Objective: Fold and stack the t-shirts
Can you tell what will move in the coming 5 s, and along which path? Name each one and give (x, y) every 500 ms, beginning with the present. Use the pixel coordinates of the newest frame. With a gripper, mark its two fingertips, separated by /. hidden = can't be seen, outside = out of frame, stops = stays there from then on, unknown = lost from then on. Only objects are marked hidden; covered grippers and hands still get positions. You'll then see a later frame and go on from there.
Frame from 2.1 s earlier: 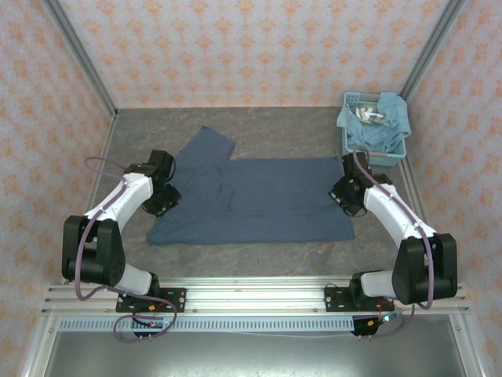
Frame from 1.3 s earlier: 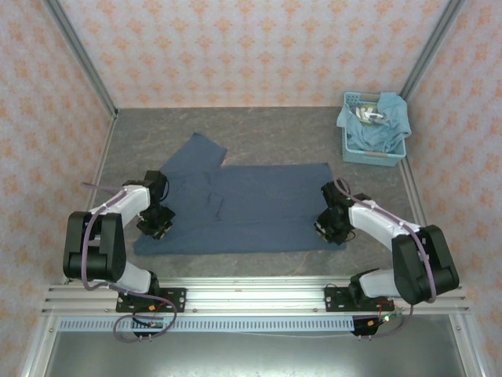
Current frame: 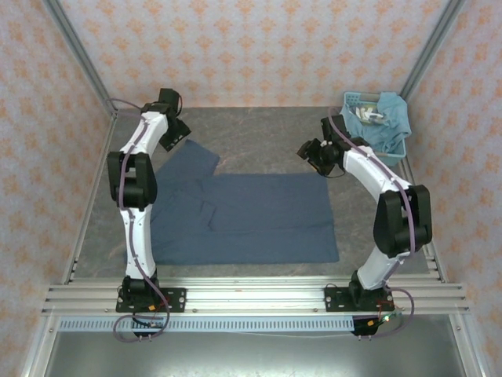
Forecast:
dark blue t-shirt: (229, 214) (229, 214) (229, 214) (229, 214) (229, 214) (229, 214) (232, 217) (234, 226) (234, 231) stops
robot's left gripper: (170, 146)/(182, 136) (183, 142)/(193, 133) (187, 143)/(187, 143) (183, 137)/(183, 137) (185, 142)/(185, 142) (181, 140)/(181, 140) (169, 157)/(169, 157) (151, 191)/(151, 191) (142, 214)/(142, 214) (143, 236)/(143, 236) (141, 245)/(142, 245)
robot's right gripper: (301, 156)/(312, 165) (302, 157)/(312, 167) (305, 161)/(315, 169) (317, 163)/(327, 172) (320, 171)/(326, 176) (325, 174)/(325, 174) (329, 175)/(329, 175) (334, 192)/(334, 192) (338, 206)/(338, 206) (338, 225)/(338, 225) (338, 226)/(339, 226)

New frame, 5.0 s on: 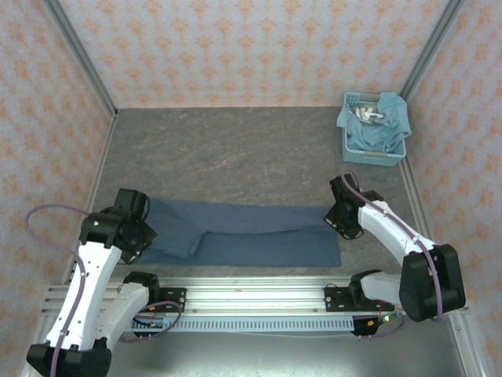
dark blue t-shirt: (233, 234) (233, 234) (233, 235) (234, 234) (237, 232) (239, 231) (239, 231) (239, 231) (243, 224) (253, 207) (268, 192)
robot's left gripper: (142, 245)/(142, 245) (146, 260)/(146, 260) (152, 263)/(152, 263) (151, 261)/(151, 261) (150, 240)/(150, 240) (147, 231)/(147, 231) (145, 234)/(145, 234) (143, 225)/(149, 216) (177, 241)/(180, 237) (195, 187)/(198, 184) (240, 134)/(244, 129)
robot's right gripper: (338, 226)/(339, 226) (338, 225)/(344, 229) (327, 221)/(333, 225) (314, 220)/(318, 222) (322, 211)/(325, 213) (323, 203)/(327, 206) (326, 196)/(331, 200) (323, 201)/(328, 205) (315, 216)/(319, 219) (321, 223)/(325, 226) (293, 234)/(297, 241)

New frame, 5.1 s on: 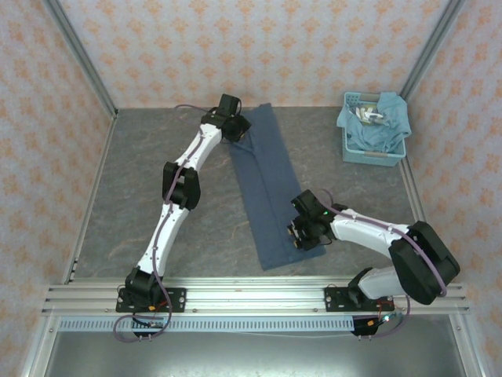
dark blue t-shirt: (271, 188) (271, 188) (271, 188) (271, 188) (264, 188) (259, 186) (257, 186) (255, 183) (255, 172) (254, 158) (254, 155)
robot's left gripper: (241, 133)/(246, 127) (229, 129)/(239, 120) (238, 252)/(250, 248) (257, 264)/(266, 261) (243, 258)/(243, 258) (232, 257)/(232, 257) (231, 257)/(231, 257) (226, 253)/(226, 253) (221, 207)/(221, 207) (224, 161)/(224, 161) (229, 154)/(229, 154)
robot's right gripper: (292, 233)/(295, 241) (310, 202)/(317, 212) (318, 231)/(328, 238) (317, 236)/(327, 243) (311, 242)/(322, 249) (294, 253)/(305, 258) (294, 254)/(295, 254) (290, 246)/(290, 246) (286, 202)/(286, 202) (282, 162)/(282, 162) (278, 155)/(278, 155)

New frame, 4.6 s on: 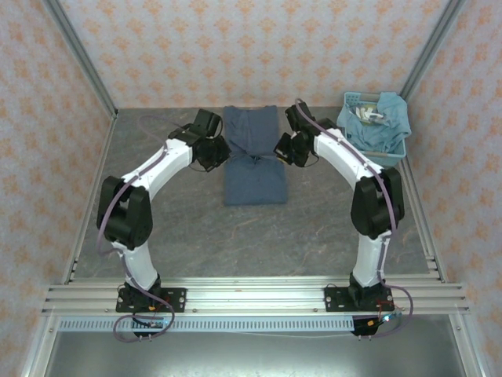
dark blue t-shirt: (254, 156) (254, 155) (254, 155) (254, 155) (254, 153) (253, 156) (253, 175) (253, 194) (253, 200) stops
robot's left gripper: (225, 158)/(225, 158) (227, 155)/(227, 155) (208, 178)/(220, 168) (223, 207)/(233, 199) (236, 194)/(236, 194) (230, 194)/(230, 194) (230, 237)/(230, 236) (224, 216)/(224, 216) (227, 176)/(229, 173) (215, 179)/(225, 170) (227, 181)/(234, 175)
robot's right gripper: (281, 158)/(281, 158) (275, 152)/(278, 154) (283, 161)/(293, 168) (279, 192)/(289, 199) (280, 195)/(280, 195) (282, 189)/(282, 189) (282, 237)/(282, 237) (287, 213)/(287, 213) (285, 185)/(286, 186) (285, 165)/(294, 172) (285, 182)/(288, 184)

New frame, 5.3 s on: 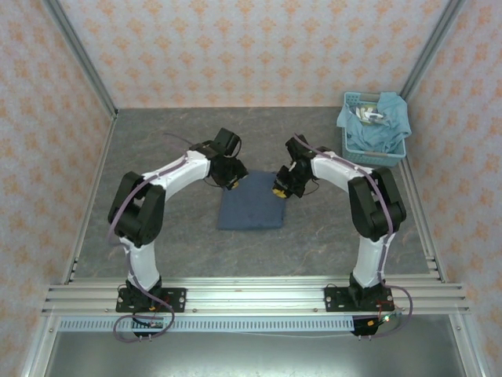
dark blue t-shirt: (253, 200) (249, 198) (246, 197) (242, 196) (242, 196) (241, 188) (180, 156) (166, 139) (155, 126) stops
robot's left gripper: (236, 182)/(243, 176) (224, 182)/(230, 178) (220, 182)/(225, 177) (207, 176)/(216, 166) (243, 231)/(250, 216) (249, 214)/(250, 214) (186, 177)/(187, 177) (158, 146)/(159, 146) (154, 151)/(163, 131) (144, 165)/(164, 142) (125, 205)/(154, 192)
robot's right gripper: (276, 192)/(278, 193) (268, 206)/(270, 207) (269, 218)/(270, 219) (280, 191)/(288, 197) (280, 201)/(289, 212) (283, 204)/(292, 215) (284, 203)/(292, 215) (277, 193)/(286, 205) (277, 170)/(286, 181) (293, 142)/(309, 160) (344, 178)/(372, 192)

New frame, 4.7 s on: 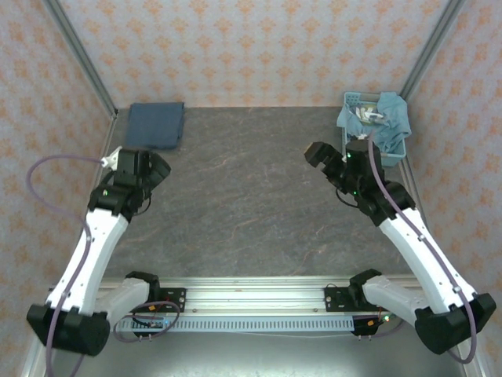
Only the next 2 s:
robot's left gripper: (133, 186)/(157, 165) (133, 204)/(162, 196) (136, 183)/(162, 175) (145, 181)/(172, 175) (145, 177)/(173, 171)
robot's right gripper: (311, 151)/(332, 168) (355, 192)/(383, 205) (349, 179)/(375, 190) (346, 174)/(371, 183) (344, 171)/(369, 180)

